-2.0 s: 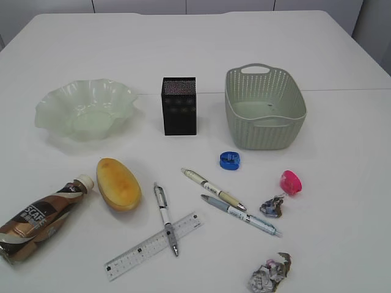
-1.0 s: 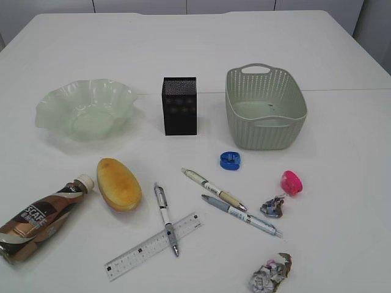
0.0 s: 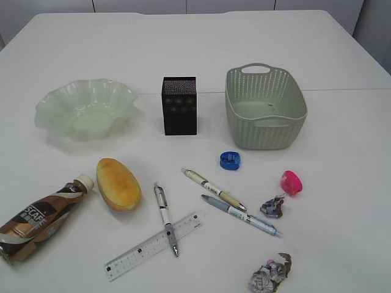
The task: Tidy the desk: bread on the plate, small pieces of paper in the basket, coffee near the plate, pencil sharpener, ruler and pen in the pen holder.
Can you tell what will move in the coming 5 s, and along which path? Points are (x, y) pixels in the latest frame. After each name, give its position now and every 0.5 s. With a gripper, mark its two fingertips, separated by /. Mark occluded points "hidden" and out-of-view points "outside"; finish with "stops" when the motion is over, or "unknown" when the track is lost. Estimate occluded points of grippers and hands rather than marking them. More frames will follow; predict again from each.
robot's left gripper: outside outside outside outside (9, 145)/(54, 139) (74, 152)/(114, 144) (96, 146)/(133, 137) (99, 152)/(136, 143) (105, 168)/(140, 159) (101, 178)/(136, 172) (101, 182)/(136, 176)

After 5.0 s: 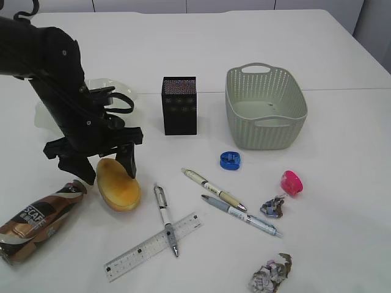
golden bread roll: (119, 184) (119, 185) (122, 188) (120, 179) (101, 139) (76, 84) (70, 77) (75, 96) (75, 109) stops
robot's left gripper: (102, 181)/(137, 175) (104, 182)/(139, 175) (108, 192)/(140, 186) (118, 188)/(126, 187) (126, 132)/(134, 131) (83, 69)/(91, 69) (68, 82)/(76, 82) (65, 86)/(95, 88) (55, 87)/(88, 90) (59, 60)/(93, 58) (10, 34)/(52, 32)

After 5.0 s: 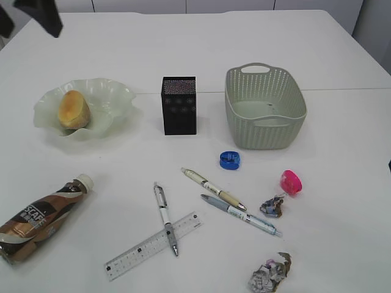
large crumpled paper: (270, 274) (270, 274) (270, 274) (270, 274) (270, 274) (269, 273) (268, 273) (270, 276) (273, 278) (275, 281) (238, 204)
robot's left gripper: (21, 33)/(62, 31) outside outside stops
robot's right gripper: outside (352, 185)/outside (308, 228)/(350, 217) (276, 258)/(316, 242) (259, 261)/(295, 246) (259, 279)/(293, 263) (257, 281)/(290, 266) (262, 278)/(283, 269) (273, 277)/(276, 276) (281, 279)/(282, 279) (243, 194)/(244, 194)

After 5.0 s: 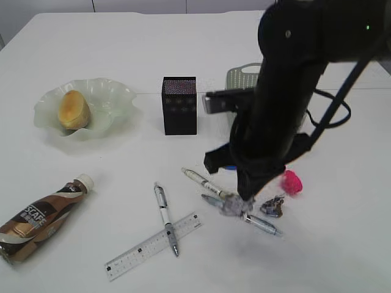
large crumpled paper: (238, 204) (243, 97) (256, 78) (263, 86) (266, 92) (271, 102) (275, 112) (277, 116) stops
robot's right gripper: (243, 194)/(244, 194) (245, 74)/(246, 74) (270, 67)/(270, 67) (262, 85)/(263, 85) (262, 79)/(279, 76) (262, 81)/(291, 77) (260, 78)/(288, 77) (281, 88)/(312, 87) (291, 156)/(326, 156) (266, 173)/(299, 175) (260, 186)/(290, 187)

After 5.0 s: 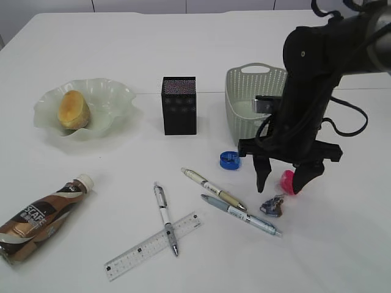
small crumpled paper: (272, 206) (272, 206) (272, 206) (272, 206) (273, 206) (273, 206) (273, 206) (275, 208) (279, 210) (276, 187) (276, 140)
robot's right gripper: (260, 188)/(290, 189) (258, 200)/(288, 201) (256, 201)/(285, 202) (256, 201)/(285, 202) (256, 202)/(286, 203) (257, 205)/(286, 206) (260, 205)/(283, 205) (270, 207)/(273, 207) (275, 208)/(275, 208) (271, 185)/(271, 185) (266, 103)/(266, 103)

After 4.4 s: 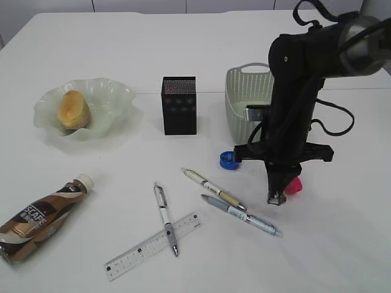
small crumpled paper: (276, 197) (276, 150) (276, 103) (269, 92) (258, 104) (249, 112) stops
robot's left gripper: outside outside outside outside outside outside outside outside (15, 161)/(45, 176) (46, 190)/(71, 206) (48, 207)/(71, 224)
robot's right gripper: (272, 194)/(272, 194) (263, 120)/(263, 120) (273, 78)/(273, 78) (264, 87)/(264, 87) (246, 76)/(269, 72) (259, 85)/(285, 79) (245, 76)/(272, 74) (254, 54)/(284, 54) (262, 48)/(294, 48) stops

